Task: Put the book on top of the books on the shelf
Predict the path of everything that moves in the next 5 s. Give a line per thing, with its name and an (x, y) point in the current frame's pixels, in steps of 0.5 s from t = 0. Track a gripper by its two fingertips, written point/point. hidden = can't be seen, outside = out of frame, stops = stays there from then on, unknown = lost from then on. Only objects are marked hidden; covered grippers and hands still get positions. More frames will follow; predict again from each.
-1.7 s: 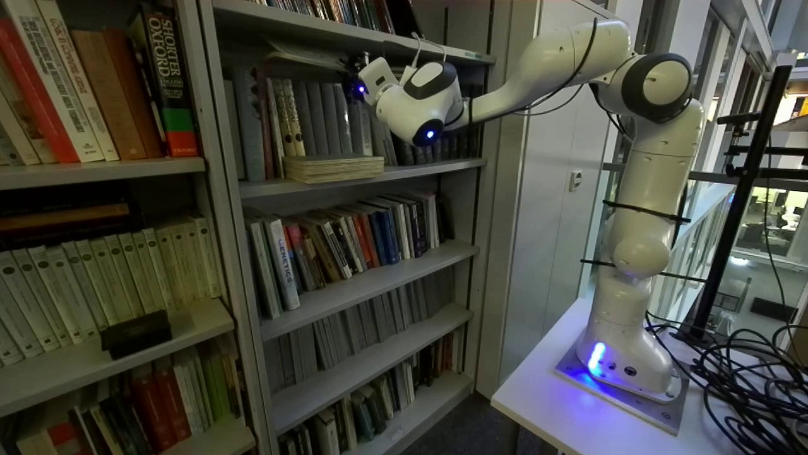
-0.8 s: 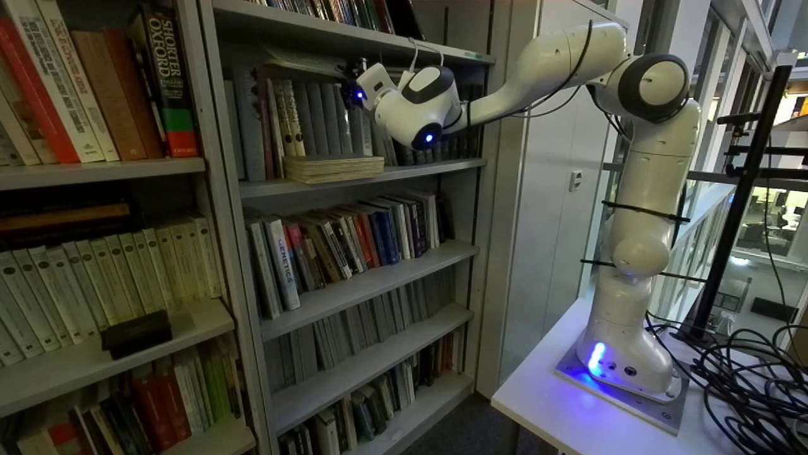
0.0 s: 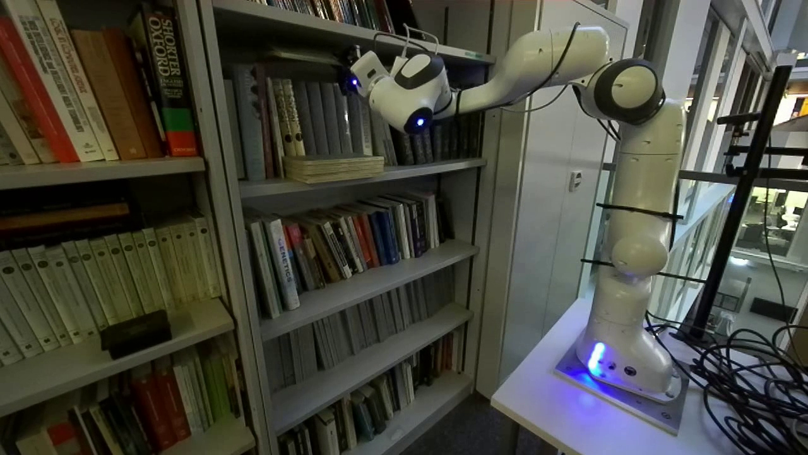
thin pale book: (300, 56) (296, 63) (295, 67) stops
gripper: (332, 56)/(331, 60) (322, 61)/(322, 65) (318, 63)/(318, 67) (318, 69)/(318, 73) (319, 70)/(319, 74) (316, 71)/(317, 75) (315, 72)/(316, 76) (315, 73)/(316, 77) (317, 73)/(318, 77) (317, 56)/(319, 78) (316, 66)/(317, 78)

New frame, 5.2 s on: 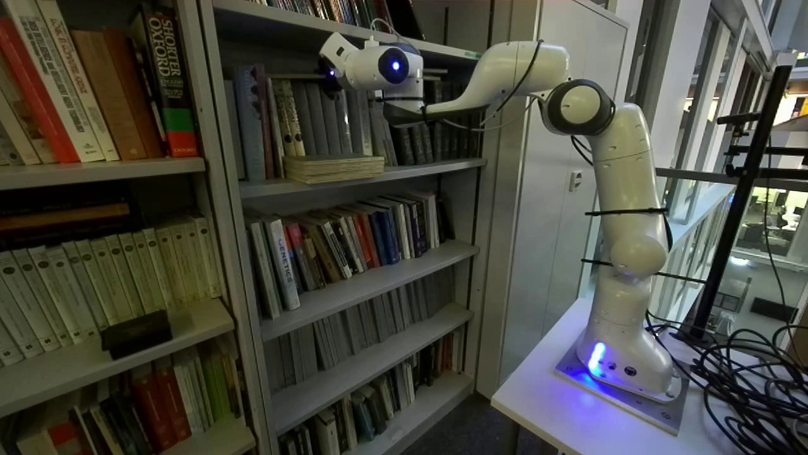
gripper: (315, 74)/(316, 78) (317, 67)/(319, 82) (318, 63)/(321, 83) (320, 72)/(320, 77) (320, 72)/(320, 76) (320, 74)/(321, 78) (319, 74)/(320, 78) (323, 72)/(324, 76) (323, 58)/(325, 79) (318, 63)/(322, 95) (318, 78)/(320, 92)

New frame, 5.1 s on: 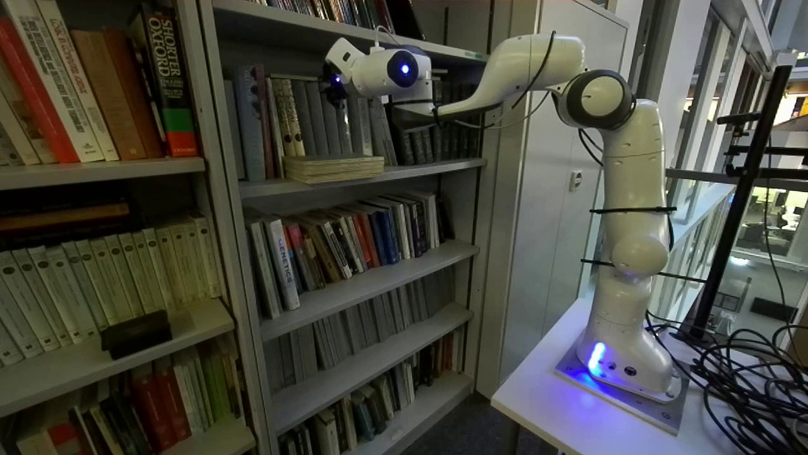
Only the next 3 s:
gripper: (319, 81)/(320, 89) (326, 109)/(326, 109) (366, 105)/(366, 105) (415, 131)/(415, 131) (424, 155)/(425, 155) (413, 157)/(421, 160) (414, 156)/(436, 163)

